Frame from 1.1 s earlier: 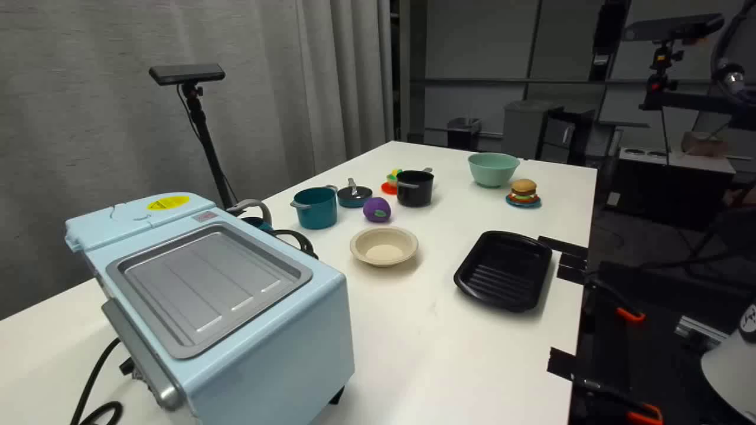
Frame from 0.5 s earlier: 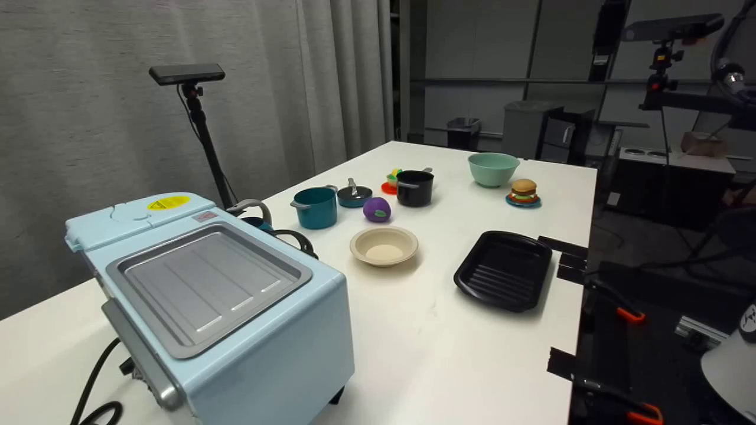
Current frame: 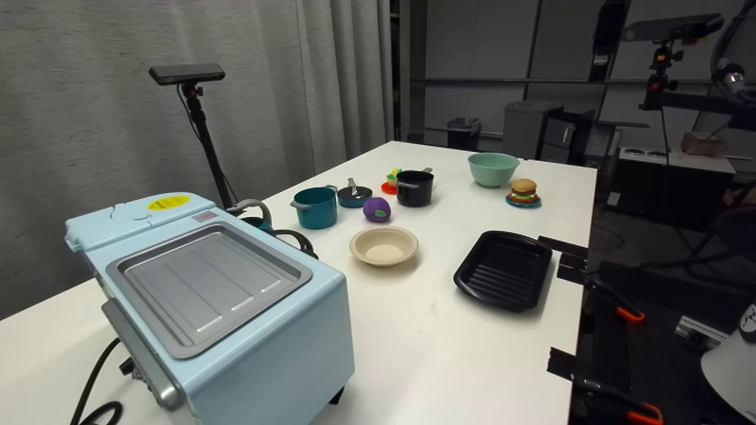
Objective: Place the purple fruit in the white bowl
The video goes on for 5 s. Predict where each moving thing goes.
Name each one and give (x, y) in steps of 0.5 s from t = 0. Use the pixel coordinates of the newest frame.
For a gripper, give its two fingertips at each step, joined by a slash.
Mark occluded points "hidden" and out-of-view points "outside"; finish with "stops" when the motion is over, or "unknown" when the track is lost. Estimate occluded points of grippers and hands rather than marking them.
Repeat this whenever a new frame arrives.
gripper: (599, 72)/(596, 80) (599, 72)/(596, 80) (599, 72)/(596, 80) (598, 74)/(595, 83) (579, 83)/(575, 92) (517, 96)/(506, 103) (477, 111)/(463, 117) (472, 112)/(458, 118) (436, 138)/(418, 148) (401, 178)/(380, 190) (390, 197)/(365, 209)

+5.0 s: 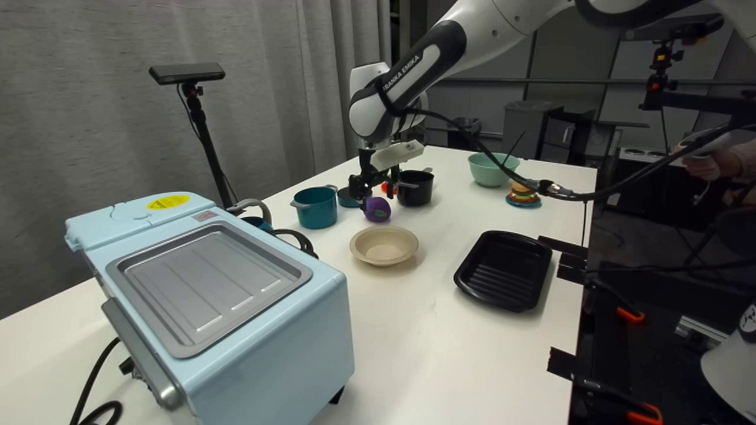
purple plush fruit: (377, 209) (374, 207) (370, 179) (356, 141) (352, 153) (363, 204) (382, 238) (389, 241) stops
gripper: (390, 197)/(365, 209) (384, 203)/(366, 211) (376, 177)/(367, 180) (362, 138)/(355, 139) (356, 152)/(350, 154) (365, 201)/(360, 205) (383, 235)/(380, 239) (389, 235)/(385, 242) (391, 225)/(380, 242) (390, 218)/(377, 237) (390, 218)/(378, 238)

